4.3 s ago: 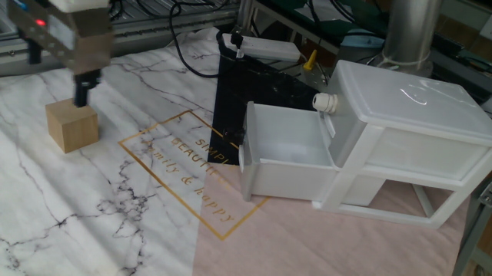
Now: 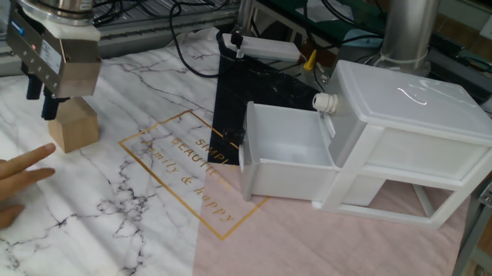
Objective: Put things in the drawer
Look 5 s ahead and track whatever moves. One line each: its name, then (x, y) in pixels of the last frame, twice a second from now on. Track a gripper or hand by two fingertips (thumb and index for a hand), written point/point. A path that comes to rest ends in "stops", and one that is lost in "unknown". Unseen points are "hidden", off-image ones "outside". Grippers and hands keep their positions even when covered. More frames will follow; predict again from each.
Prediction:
human hand: (23, 207)/(55, 171) (23, 208)/(53, 160) (21, 208)/(51, 147) (21, 209)/(49, 147) (20, 209)/(47, 153) (20, 209)/(44, 159) (19, 209)/(41, 165) (17, 209)/(37, 174) (19, 206)/(39, 174) (22, 201)/(47, 167) (26, 194)/(65, 160)
gripper: (37, 105)/(35, 102) (46, 108)/(44, 106) (59, 107)/(56, 104) (67, 110)/(53, 98) (81, 113)/(55, 93) (91, 115)/(54, 90) (86, 124)/(45, 93) (79, 127)/(50, 99) (72, 129)/(56, 111) (69, 120)/(67, 118) (71, 121)/(70, 119)

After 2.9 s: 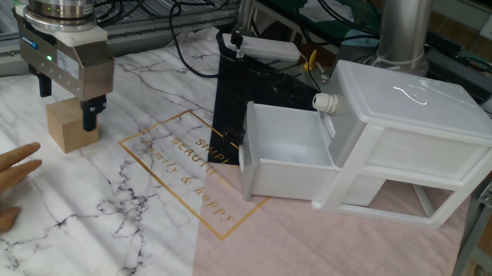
wooden cube: (72, 125) (72, 125) (72, 125) (72, 125) (72, 125) (72, 125) (72, 125) (72, 125) (72, 125) (70, 122) (65, 108)
human hand: (20, 209)/(42, 162) (17, 209)/(37, 174) (17, 207)/(38, 175) (23, 201)/(45, 168) (22, 197)/(59, 162) (37, 187)/(85, 155) (37, 188)/(84, 155) (36, 190)/(82, 157) (29, 195)/(75, 167) (8, 202)/(38, 174) outside
gripper: (87, 123)/(45, 93) (79, 125)/(49, 98) (77, 134)/(51, 106) (68, 122)/(66, 119) (72, 121)/(70, 119) (71, 122)/(69, 120) (71, 122)/(69, 120) (72, 123)/(70, 121) (70, 122)/(68, 120) (66, 119)/(64, 117) (61, 106)/(59, 104)

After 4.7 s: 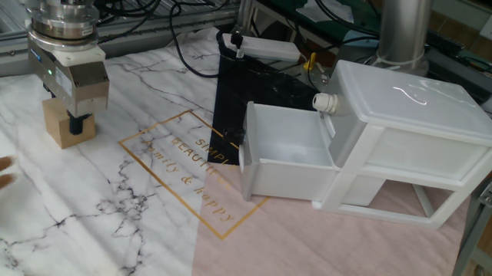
wooden cube: (68, 120) (63, 100) (79, 61) (91, 40) (74, 33) (59, 29) (90, 39) (134, 57) (133, 62) (139, 69) (194, 91)
gripper: (66, 118)/(64, 116) (61, 101)/(59, 99) (77, 58)/(74, 56) (93, 32)/(90, 31) (68, 29)/(65, 27) (38, 21)/(35, 19) (73, 27)/(70, 25) (131, 52)/(129, 49) (129, 58)/(126, 55) (131, 62)/(128, 60) (187, 83)/(184, 81)

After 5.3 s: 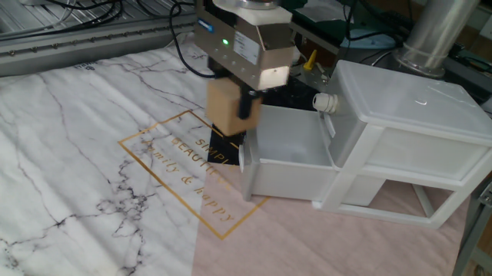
wooden cube: (234, 106) (266, 106) (273, 109) (274, 114) (276, 119) (280, 124) (283, 125) (284, 127) (284, 130) (281, 144) (279, 156)
gripper: (233, 101)/(231, 98) (270, 99)/(268, 97) (277, 104)/(274, 102) (277, 108)/(274, 106) (279, 116)/(277, 114) (285, 120)/(282, 118) (289, 119)/(286, 117) (292, 124)/(285, 117) (295, 131)/(280, 117) (300, 133)/(275, 113) (300, 129)/(276, 109)

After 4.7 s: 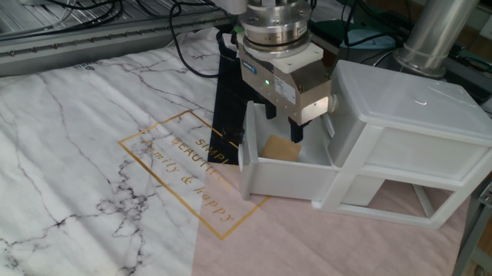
gripper: (300, 132)/(275, 112) (301, 128)/(275, 107) (270, 105)/(251, 92) (194, 90)/(191, 88) (176, 106)/(172, 104) (193, 126)/(189, 123) (202, 128)/(198, 126) (203, 120)/(199, 118) (206, 122)/(202, 120) (207, 128)/(203, 127) (205, 133)/(201, 132)

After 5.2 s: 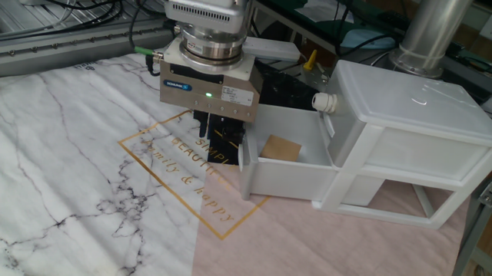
wooden cube: (279, 156) (279, 156) (280, 156) (283, 156) (286, 156) stops
white plastic drawer with black knob: (305, 155) (305, 155) (306, 155) (309, 155) (312, 156) stops
gripper: (207, 133)/(203, 132) (214, 130)/(210, 130) (217, 129)/(213, 128) (222, 129)/(217, 128) (226, 129)/(222, 128) (232, 128)/(227, 127) (235, 127)/(231, 126) (226, 124)/(222, 124) (222, 131)/(218, 130) (225, 133)/(221, 132) (212, 128)/(208, 127)

